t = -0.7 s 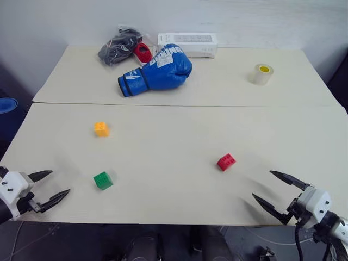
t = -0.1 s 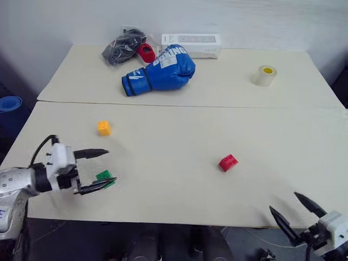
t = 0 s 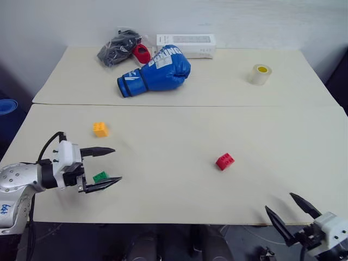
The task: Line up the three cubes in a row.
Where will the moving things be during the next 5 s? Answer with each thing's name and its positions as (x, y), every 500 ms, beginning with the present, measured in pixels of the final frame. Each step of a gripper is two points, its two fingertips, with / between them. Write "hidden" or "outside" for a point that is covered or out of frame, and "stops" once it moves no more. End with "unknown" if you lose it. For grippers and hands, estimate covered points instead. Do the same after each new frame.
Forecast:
red cube: (225, 162) (226, 159) (226, 156) (220, 158) (217, 160) (217, 161) (218, 161) stops
green cube: (102, 181) (102, 181) (102, 181) (102, 181) (102, 181) (102, 180) (103, 180) (105, 179) (136, 172) (166, 165) (185, 159)
left gripper: (116, 151)/(122, 177) (122, 151)/(128, 178) (129, 152)/(135, 180) (130, 151)/(135, 179) (125, 149)/(131, 177) (111, 155)/(119, 179) (106, 167)/(113, 185) (103, 176)/(109, 186) (135, 168)/(138, 179) (166, 161)/(167, 171) (175, 155)/(174, 168)
right gripper: (289, 192)/(265, 206) (260, 172)/(244, 184) (230, 152)/(223, 163) (210, 148)/(209, 163) (206, 149)/(207, 169) (215, 146)/(215, 173) (223, 150)/(222, 179) (232, 151)/(228, 182) (242, 155)/(234, 183) (253, 158)/(241, 185) (255, 155)/(241, 181)

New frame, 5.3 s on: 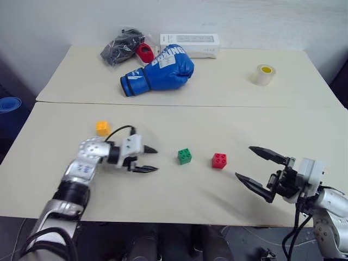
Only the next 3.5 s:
yellow cube: (103, 128) (104, 128) (104, 128) (105, 127) (110, 131) (148, 154) stops
left gripper: (158, 152)/(159, 169) (64, 158)/(87, 166) (79, 134)/(103, 137) (95, 120)/(119, 121) (102, 128)/(120, 128) (153, 149)/(154, 162) (155, 148)/(153, 167) (147, 147)/(145, 169)
right gripper: (249, 147)/(235, 173) (232, 141)/(220, 169) (229, 137)/(216, 164) (225, 135)/(211, 162) (226, 138)/(212, 165) (233, 145)/(219, 171) (237, 146)/(222, 172) (239, 145)/(225, 172)

